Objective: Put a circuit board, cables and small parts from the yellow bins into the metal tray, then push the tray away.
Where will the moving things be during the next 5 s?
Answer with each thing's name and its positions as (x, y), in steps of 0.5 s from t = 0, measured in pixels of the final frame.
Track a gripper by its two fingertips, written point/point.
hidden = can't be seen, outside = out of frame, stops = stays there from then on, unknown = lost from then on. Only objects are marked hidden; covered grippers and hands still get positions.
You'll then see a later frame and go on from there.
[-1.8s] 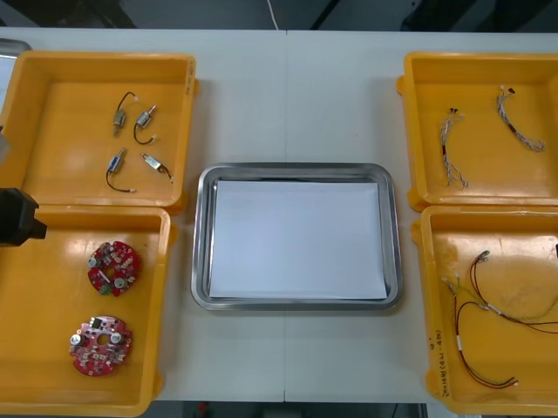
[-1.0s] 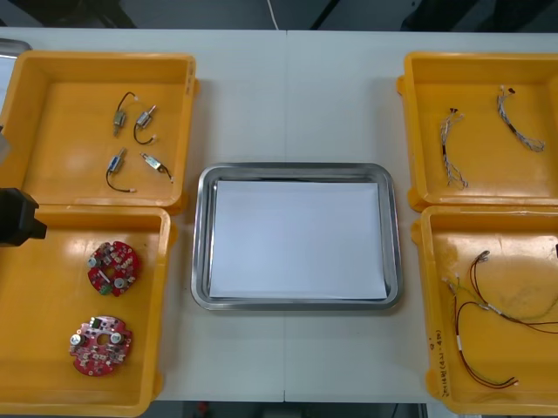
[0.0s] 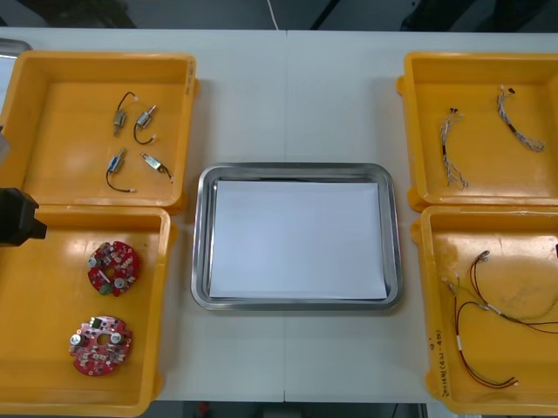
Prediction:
robot's left gripper: (41, 234)/(5, 236) (41, 234)/(5, 236) (41, 234)/(5, 236) (41, 234)/(5, 236) (41, 234)/(5, 236) (41, 234)/(5, 236) (40, 246)/(5, 248) (39, 275)/(3, 277) (44, 312)/(8, 313) (61, 316)/(28, 314) (69, 326)/(38, 323)
robot's right gripper: (556, 253)/outside (556, 253)/outside (556, 253)/outside (556, 253)/outside (556, 253)/outside outside outside (556, 288)/outside (532, 294)/outside (522, 314)/(546, 297) (508, 322)/(527, 303)

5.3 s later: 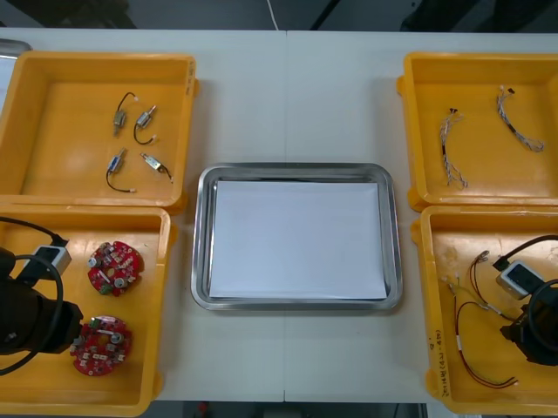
round red circuit board: (101, 346) (101, 346) (101, 346) (98, 348) (92, 347) (78, 342) (71, 321) (98, 291) (142, 274) (197, 265) (233, 265)
red, black and yellow cable: (513, 303) (513, 303) (513, 303) (511, 301) (520, 293) (535, 272) (543, 240) (541, 216) (536, 200) (529, 204) (525, 207)
robot's left gripper: (76, 331)/(44, 327) (86, 333)/(56, 329) (90, 340)/(61, 335) (82, 340)/(67, 338) (79, 338)/(71, 337) (55, 337)/(46, 336) (48, 312)/(38, 310) (87, 276)/(79, 272) (131, 256)/(124, 250) (192, 246)/(186, 241) (229, 249)/(223, 243)
robot's right gripper: (502, 330)/(520, 311) (491, 326)/(509, 307) (490, 325)/(508, 306) (498, 314)/(498, 314) (520, 306)/(520, 306) (555, 293)/(555, 293) outside outside outside outside outside

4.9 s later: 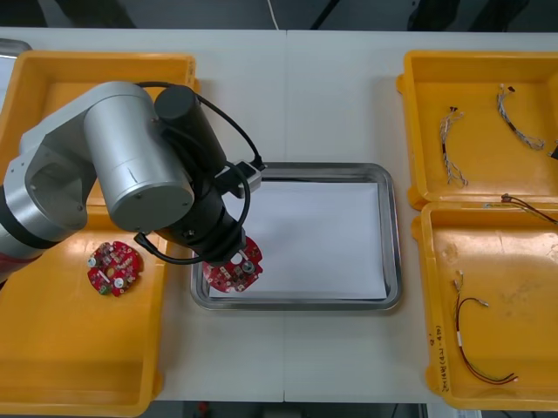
red, black and yellow cable: (526, 207) (523, 208) (520, 209) (518, 209) (518, 212) (475, 232) (412, 238) (364, 240) (342, 253) (333, 259) (329, 259)
robot's left gripper: (225, 247)/(219, 241) (233, 255)/(227, 250) (236, 254)/(228, 248) (243, 259)/(223, 241) (217, 220)/(193, 206) (178, 176)/(150, 167) (121, 160)/(95, 150) (96, 153)/(71, 146) (107, 149)/(84, 141) (129, 162)/(107, 153) (131, 172)/(110, 163)
robot's right gripper: outside outside outside outside outside (495, 239)/(495, 238) (430, 241)/(430, 240) (364, 244)/(364, 243) (339, 260)/(339, 260) (334, 271)/(334, 270) (333, 289)/(333, 267)

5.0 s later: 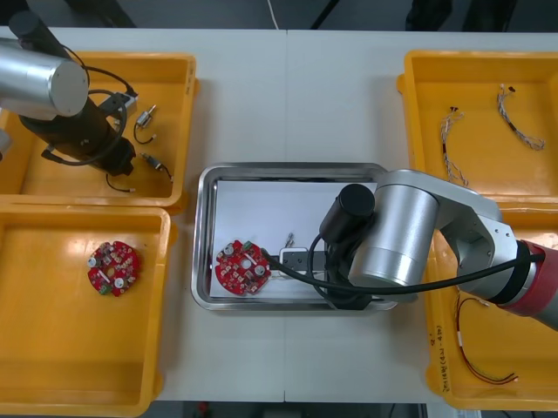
small metal solenoid with black lead: (117, 170) (117, 170) (115, 168) (113, 166) (126, 165) (176, 184) (216, 208) (228, 218) stops
robot's left gripper: (131, 172)/(110, 163) (128, 169)/(118, 164) (126, 170)/(119, 167) (124, 163)/(117, 159) (138, 161)/(131, 156) (185, 179)/(177, 174) (226, 202)/(217, 198) (237, 213)/(229, 209) (240, 216)/(232, 212) (248, 219)/(224, 208) (231, 195)/(205, 186)
robot's right gripper: (333, 289)/(333, 267) (342, 284)/(341, 255) (365, 256)/(366, 224) (390, 210)/(397, 176) (469, 175)/(487, 145) (519, 165)/(545, 144) (536, 158)/outside (543, 119)/outside (539, 115)/outside (542, 114)/outside (522, 128)/(547, 122)

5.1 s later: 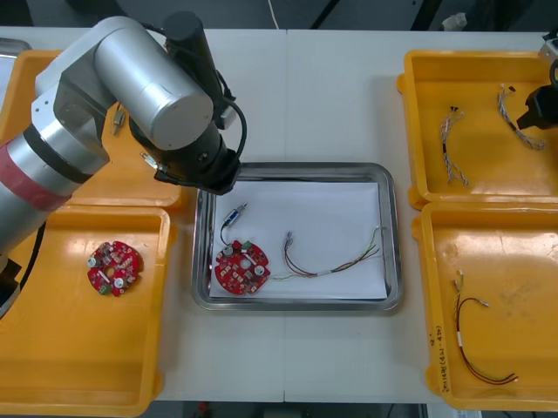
grey twisted cable: (518, 121) (518, 121) (518, 121) (518, 121) (518, 121) (518, 120) (516, 114) (515, 108) (509, 110) (502, 113) (494, 116)
robot's left gripper: (227, 189)/(200, 180) (196, 160)/(168, 157) (164, 145)/(137, 139) (146, 124)/(120, 118) (137, 111)/(111, 106) (123, 109)/(98, 102) (127, 116)/(103, 110) (131, 123)/(108, 117) (133, 123)/(109, 117) (135, 124)/(112, 117) (127, 123)/(120, 121)
robot's right gripper: (517, 128)/(542, 123) (504, 127)/(529, 123) (505, 123)/(530, 118) (501, 130)/(526, 128) (498, 135)/(522, 134) (504, 138)/(515, 137) (510, 134)/(511, 134) (514, 114)/(514, 114) (525, 113)/(526, 113) (537, 112)/(537, 112) (503, 122)/(503, 121)

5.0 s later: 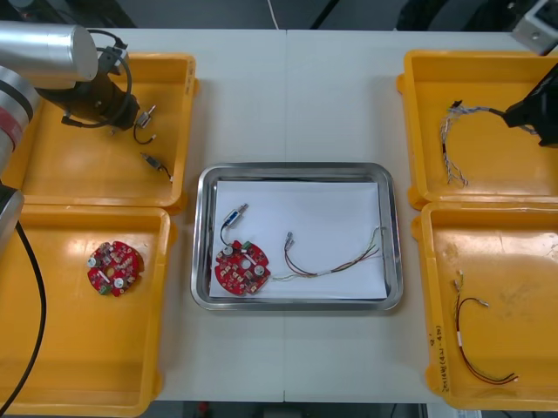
small metal solenoid with black lead: (123, 116) (121, 117) (117, 109) (115, 113) (118, 115) (124, 111) (126, 111) (129, 109) (136, 107) (164, 113) (206, 152)
grey twisted cable: (494, 116) (417, 174) (365, 199) (330, 206) (326, 207) (334, 201) stops
robot's left gripper: (127, 123)/(120, 121) (130, 127)/(123, 125) (121, 114)/(114, 111) (121, 121)/(115, 117) (122, 121)/(114, 117) (130, 118)/(122, 114) (131, 117)/(123, 114) (133, 115)/(125, 112) (143, 112)/(135, 108) (169, 114)/(160, 112) (213, 158)/(204, 155)
robot's right gripper: (503, 122)/(503, 121) (423, 175)/(423, 175) (354, 201)/(354, 200) (332, 209)/(332, 209) (332, 213)/(332, 212) (350, 203)/(350, 203) (352, 213)/(351, 193) (357, 223)/(354, 196) (383, 236)/(385, 206) (420, 206)/(438, 178) (509, 217)/(541, 206)

